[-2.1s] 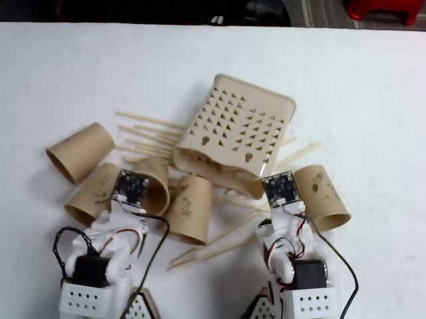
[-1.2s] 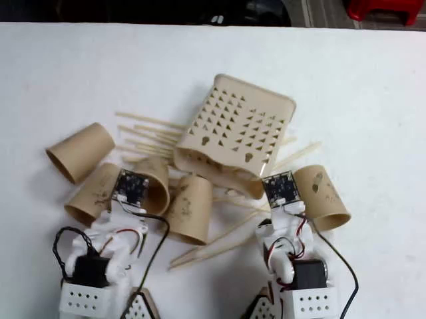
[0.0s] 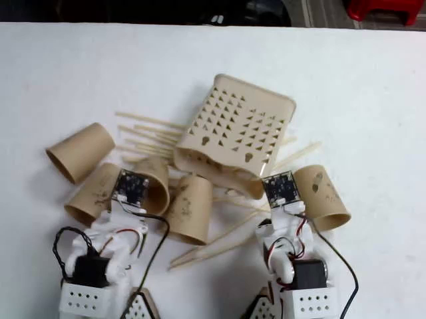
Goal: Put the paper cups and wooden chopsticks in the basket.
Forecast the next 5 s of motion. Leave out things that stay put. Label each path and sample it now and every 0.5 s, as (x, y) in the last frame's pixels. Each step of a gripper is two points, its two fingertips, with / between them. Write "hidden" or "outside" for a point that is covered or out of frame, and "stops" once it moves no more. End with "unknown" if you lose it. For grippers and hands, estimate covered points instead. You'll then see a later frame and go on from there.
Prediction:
beige perforated basket: (234, 136) (234, 136) (234, 136) (234, 136) (237, 132) (240, 124) (244, 117) (249, 110) (255, 104) (262, 98) (264, 95)
brown paper cup: (148, 185) (145, 174) (143, 168) stops
wooden chopstick: (268, 170) (268, 170) (268, 170) (268, 170) (268, 170) (272, 176) (276, 181) stops
left gripper: (132, 194)/(140, 196) (118, 189)/(134, 193) (108, 186)/(128, 191) (103, 185)/(122, 189) (103, 185)/(122, 189) (103, 185)/(122, 189) (103, 185)/(122, 189) (103, 185)/(122, 189) (103, 185)/(122, 189) (103, 185)/(122, 189) (96, 185)/(115, 188)
right gripper: (273, 195)/(281, 193) (280, 186)/(293, 181) (271, 178)/(292, 166) (241, 171)/(269, 149) (245, 166)/(264, 138) (252, 151)/(267, 132) (259, 136)/(269, 125) (261, 133)/(272, 122) (259, 137)/(275, 122) (257, 141)/(277, 121) (217, 156)/(238, 135)

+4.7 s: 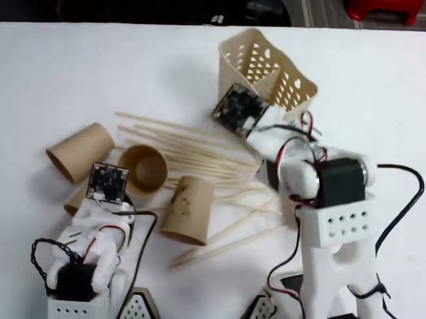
brown paper cup: (143, 170) (142, 171) (148, 169) (165, 161) (182, 154) (208, 120) (256, 87) (282, 84) (281, 92) stops
left gripper: (103, 185)/(122, 189) (91, 184)/(110, 187) (84, 184)/(103, 185) stops
right gripper: (256, 143)/(278, 121) (191, 165)/(211, 145) (159, 172)/(175, 156) (176, 158)/(188, 146) (193, 143)/(200, 136) (225, 113)/(233, 107) (277, 86)/(286, 82) (298, 81)/(308, 78) (306, 96)/(324, 86) (298, 186)/(317, 171) (302, 203)/(317, 187)

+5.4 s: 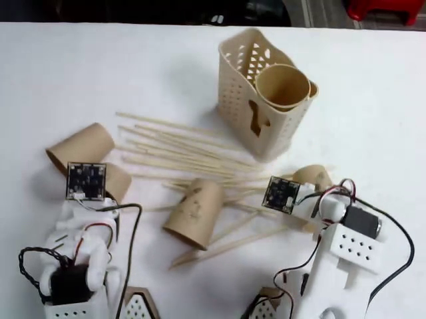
brown paper cup: (318, 198) (304, 215) (326, 179) (347, 144) (326, 122) (304, 100) (282, 78) (283, 82) (283, 87) stops
brown paper cup: (195, 213) (195, 213) (195, 213) (195, 213) (195, 213) (195, 213) (195, 213) (195, 213) (195, 213) (195, 213) (196, 204)
right gripper: (306, 216)/(317, 199) (313, 209)/(319, 201) (333, 175)/(341, 170) (353, 142)/(364, 138) (336, 122)/(346, 119) (318, 103)/(329, 100) (300, 84)/(311, 81) (259, 149)/(271, 137) (217, 215)/(230, 193) (195, 238)/(203, 207) (192, 230)/(197, 202)

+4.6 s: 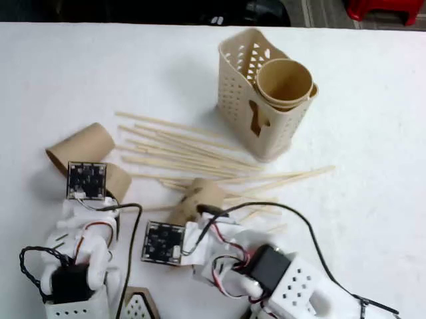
brown paper cup: (195, 213) (197, 202) (202, 190) (207, 179) (207, 179) (207, 179) (207, 179) (207, 179) (207, 179) (207, 179) (205, 185)
wooden chopstick: (183, 204) (185, 199) (187, 189) (189, 181) stops
right gripper: (192, 241)/(198, 208) (192, 227)/(197, 200) (204, 206)/(209, 188) (218, 192)/(226, 176) (223, 206)/(241, 168) (217, 197)/(233, 162) (216, 194)/(228, 171) (216, 193)/(220, 184) (224, 194)/(242, 165) (216, 194)/(240, 158) (215, 192)/(230, 172)

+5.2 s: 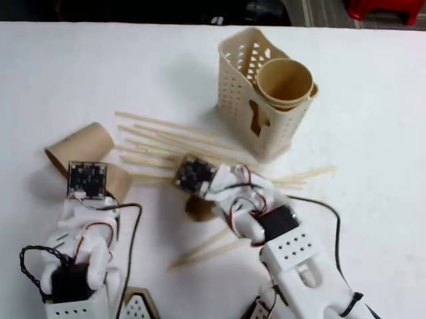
brown paper cup: (204, 188) (212, 187) (241, 118) (270, 73) (284, 75) (284, 84) stops
brown paper cup: (104, 197) (104, 197) (104, 197) (104, 197) (104, 197) (104, 197) (104, 197) (104, 197) (107, 195) (120, 181) (166, 148)
left gripper: (84, 184)/(103, 185) (84, 184)/(103, 185) (84, 184)/(103, 185) (84, 184)/(103, 185) (84, 184)/(103, 185) (64, 164)/(92, 164) (49, 180)/(73, 200) (76, 205)/(95, 222) (86, 199)/(98, 209) (97, 186)/(105, 192) (140, 150)/(148, 157)
right gripper: (214, 191)/(225, 178) (223, 181)/(232, 172) (263, 100)/(274, 94) (294, 58)/(305, 56) (311, 67)/(338, 67) (250, 151)/(274, 138) (242, 174)/(270, 158) (244, 175)/(273, 159) (244, 175)/(273, 159) (271, 166)/(295, 157) (312, 154)/(330, 153)

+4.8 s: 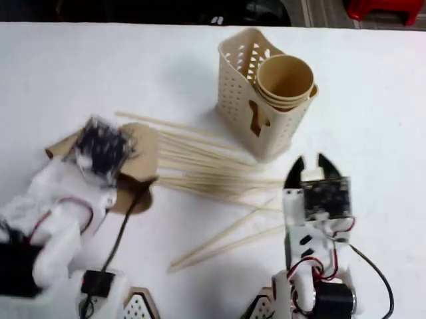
brown paper cup: (131, 167) (207, 127) (270, 93) (276, 88) (280, 78) (285, 79) stops
brown paper cup: (81, 152) (81, 152) (81, 152) (81, 152) (81, 152) (81, 152) (81, 152) (81, 152) (84, 149) (90, 144) (116, 147)
left gripper: (103, 173)/(112, 179) (181, 124)/(189, 131) (247, 84)/(255, 92) (261, 76)/(269, 84) (261, 60)/(271, 70) (229, 47)/(243, 59) (157, 67)/(172, 83) (72, 109)/(88, 129) (51, 130)/(63, 146) (72, 135)/(78, 144) (109, 134)/(116, 141)
right gripper: (302, 156)/(320, 154) (323, 152)/(341, 153) (339, 149)/(356, 152) (333, 148)/(350, 150) (333, 148)/(350, 150) (333, 148)/(350, 150) (327, 148)/(344, 150) (317, 149)/(334, 149) (311, 149)/(328, 148) (308, 148)/(325, 147) (308, 148)/(325, 147)

